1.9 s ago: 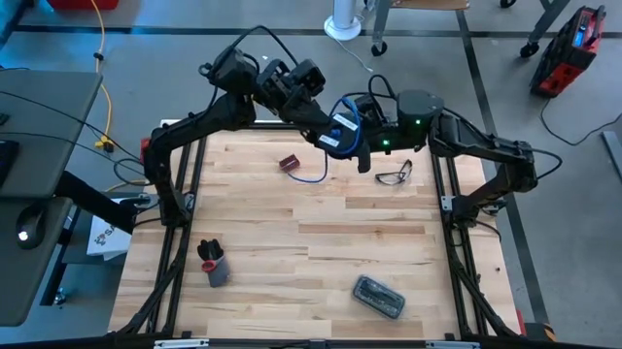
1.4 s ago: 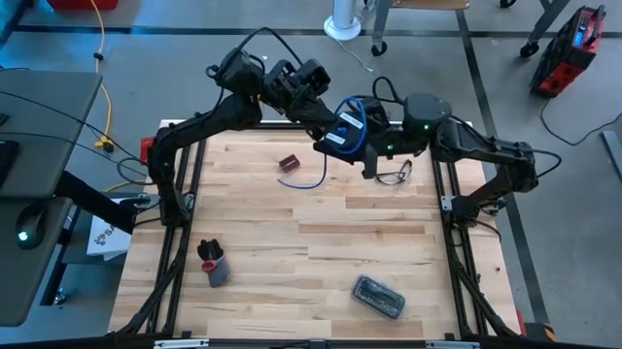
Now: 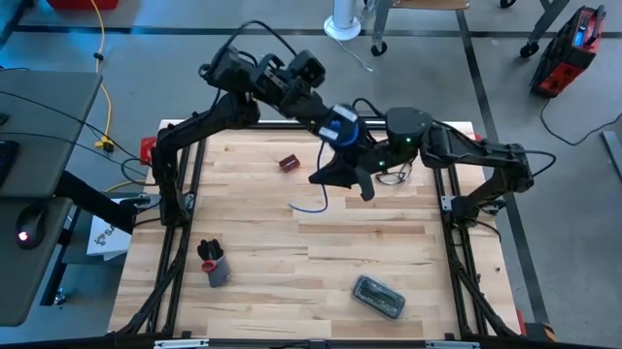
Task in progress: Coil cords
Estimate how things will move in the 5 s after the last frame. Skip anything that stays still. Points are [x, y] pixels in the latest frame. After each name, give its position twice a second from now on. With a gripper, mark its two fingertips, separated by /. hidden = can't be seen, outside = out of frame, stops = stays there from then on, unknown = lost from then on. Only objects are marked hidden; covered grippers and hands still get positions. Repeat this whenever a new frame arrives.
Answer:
black spool with white labels: [341, 127] [344, 97] [333, 85] [316, 97] [301, 111] [297, 141] [306, 165] [316, 182] [322, 187] [324, 179] [317, 175]
blue cord: [328, 162] [325, 153] [326, 153] [330, 163] [334, 167] [334, 170] [337, 170] [342, 169] [344, 169] [343, 164] [343, 161]
robot's left gripper: [330, 114]/[330, 114] [330, 86]/[330, 86] [319, 66]/[319, 66] [304, 86]/[304, 86] [291, 98]/[291, 98] [289, 131]/[289, 131] [300, 158]/[300, 158] [307, 166]/[307, 166] [307, 184]/[307, 184] [305, 178]/[305, 178] [295, 163]/[295, 163]
robot's right gripper: [310, 181]/[310, 181] [311, 189]/[311, 189] [318, 193]/[318, 193] [330, 189]/[330, 189] [342, 180]/[342, 180] [345, 170]/[345, 170] [345, 159]/[345, 159] [343, 152]/[342, 150] [336, 146]/[335, 143] [326, 141]/[326, 139] [330, 143]/[327, 142]

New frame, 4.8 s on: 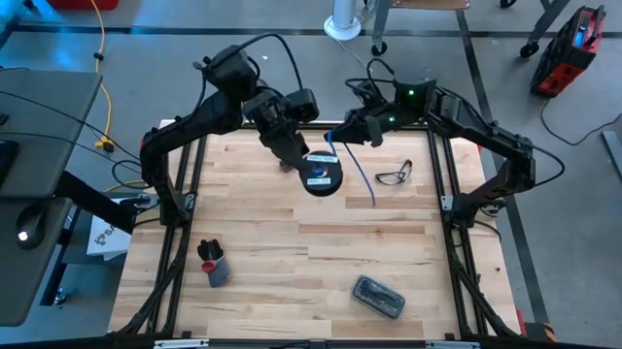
black spool with white labels: [321, 174] [312, 178] [303, 182] [308, 206] [320, 198] [326, 167] [291, 61] [286, 15] [324, 32] [357, 47] [359, 50]
blue cord: [344, 161] [340, 160] [337, 160] [334, 151] [336, 168] [343, 176] [304, 71] [282, 14] [315, 25] [342, 34] [343, 35]
robot's left gripper: [302, 171]/[302, 171] [293, 139]/[293, 139] [281, 175]/[281, 175] [287, 200]/[287, 200] [302, 194]/[302, 194] [301, 169]/[301, 169] [276, 58]/[276, 58] [265, 20]/[265, 20] [326, 63]/[326, 63] [351, 68]/[351, 68] [352, 74]/[352, 74]
robot's right gripper: [325, 139]/[325, 138] [333, 146]/[330, 145] [333, 132]/[329, 131] [325, 115]/[323, 115] [322, 100]/[323, 101] [301, 111]/[303, 112] [309, 102]/[311, 103] [344, 87]/[341, 85] [393, 66]/[386, 58] [389, 65]/[386, 55] [390, 62]/[387, 51]

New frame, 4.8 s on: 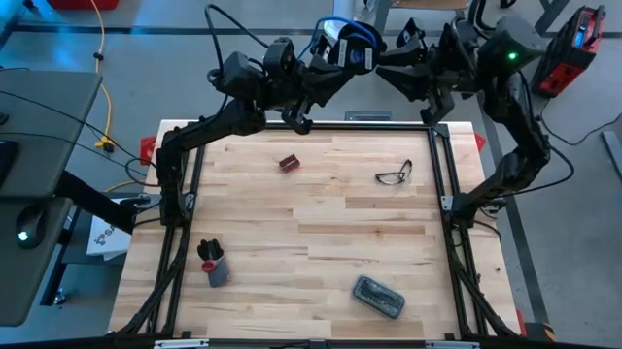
black spool with white labels: [358, 47] [362, 53] [362, 51] [367, 49] [383, 55] [374, 64] [365, 73] [363, 74] [359, 75] [342, 82] [325, 80]
blue cord: [342, 34] [345, 38] [345, 37] [350, 34] [352, 34] [348, 55] [345, 75] [346, 84] [342, 86] [328, 92] [318, 96]
robot's left gripper: [353, 72]/[353, 72] [357, 75]/[357, 75] [357, 75]/[357, 75] [358, 70]/[356, 73] [349, 73]/[339, 83] [356, 78]/[349, 91] [354, 75]/[349, 86] [352, 81]/[352, 81] [349, 81]/[349, 81] [328, 87]/[328, 87] [310, 85]/[310, 85]
robot's right gripper: [376, 69]/[373, 59] [382, 62]/[380, 51] [374, 53]/[374, 51] [383, 49]/[383, 49] [396, 54]/[396, 54] [376, 68]/[376, 68] [375, 71]/[375, 71] [376, 69]/[376, 69] [376, 71]/[376, 66] [388, 71]/[388, 53] [335, 92]/[334, 76]

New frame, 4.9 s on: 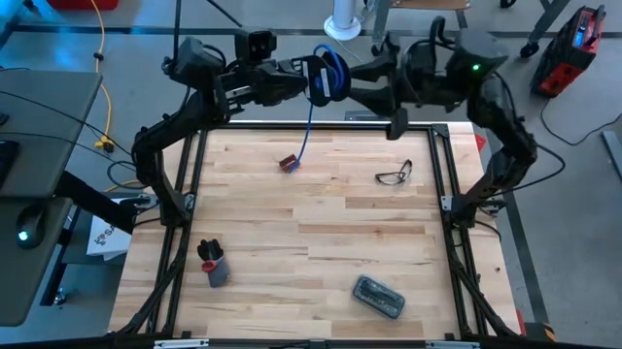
black spool with white labels: [326, 79] [325, 88] [323, 101] [323, 105] [327, 107] [336, 107] [333, 87] [330, 68] [327, 76] [322, 127] [323, 149]
blue cord: [318, 95] [318, 99] [317, 111] [316, 114] [319, 120] [326, 136] [328, 133] [331, 131] [335, 136] [343, 153] [345, 156]
robot's left gripper: [311, 82]/[311, 82] [309, 91]/[309, 91] [308, 103]/[308, 103] [307, 107]/[307, 107] [309, 108]/[309, 108] [321, 106]/[321, 106] [317, 91]/[317, 91] [316, 62]/[316, 62] [320, 71]/[320, 71] [312, 120]/[312, 120] [306, 149]/[306, 149]
robot's right gripper: [343, 91]/[342, 75] [326, 93]/[326, 78] [325, 93]/[326, 79] [316, 100]/[316, 87] [316, 102]/[316, 102] [315, 122]/[315, 122] [326, 131]/[326, 131] [328, 134]/[328, 134] [344, 133]/[344, 133] [353, 132]/[353, 132] [352, 125]/[352, 125]

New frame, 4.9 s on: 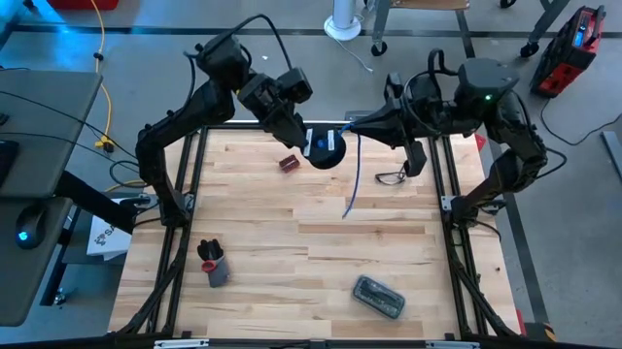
black spool with white labels: [324, 146] [319, 159] [317, 162] [324, 155] [332, 147] [335, 142] [334, 137] [332, 132] [327, 116] [284, 58] [270, 25]
blue cord: [346, 158] [340, 148] [346, 148] [365, 154] [348, 157] [321, 154] [334, 146] [316, 157] [313, 159] [281, 101] [262, 85]
robot's left gripper: [306, 148]/[306, 148] [304, 154]/[304, 154] [296, 169]/[296, 169] [308, 153]/[308, 153] [315, 155]/[315, 155] [319, 143]/[319, 143] [318, 139]/[318, 139] [314, 136]/[314, 136] [312, 126]/[311, 126] [280, 75]/[280, 75] [257, 46]/[257, 46]
robot's right gripper: [352, 127]/[352, 127] [343, 128]/[342, 122] [327, 127]/[327, 116] [341, 88]/[344, 77] [385, 69]/[387, 60] [392, 136]/[391, 126] [351, 132]/[352, 122] [354, 123]/[356, 113] [356, 122]/[357, 111] [378, 98]/[382, 88] [401, 76]/[404, 65]

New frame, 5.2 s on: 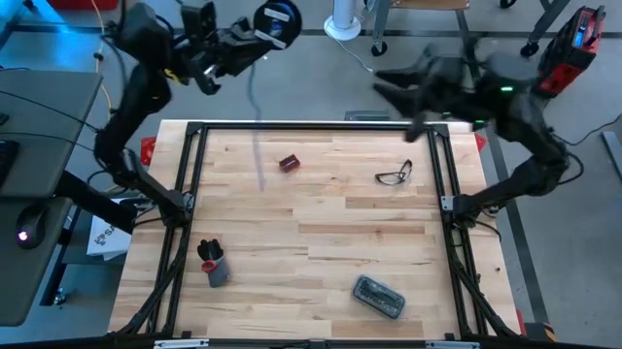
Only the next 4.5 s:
black spool with white labels: [278, 23] [285, 27] [291, 32] [291, 42] [291, 49] [295, 56] [287, 44] [288, 46] stops
blue cord: [259, 98] [272, 100] [283, 101] [287, 104] [294, 113] [295, 115] [294, 117] [313, 118] [332, 118] [343, 118]
robot's left gripper: [274, 45]/[274, 45] [290, 52]/[290, 52] [288, 59]/[288, 59] [286, 70]/[286, 70] [287, 74]/[287, 74] [290, 81]/[290, 81] [285, 71]/[285, 71] [298, 61]/[298, 61] [289, 64]/[289, 64] [283, 78]/[283, 78]
robot's right gripper: [373, 86]/[375, 76] [308, 97]/[310, 86] [292, 121]/[293, 111] [288, 126]/[289, 116] [288, 129]/[289, 118] [285, 135]/[285, 124] [295, 137]/[295, 136] [333, 139]/[333, 139] [358, 134]/[358, 134] [365, 136]/[365, 136]

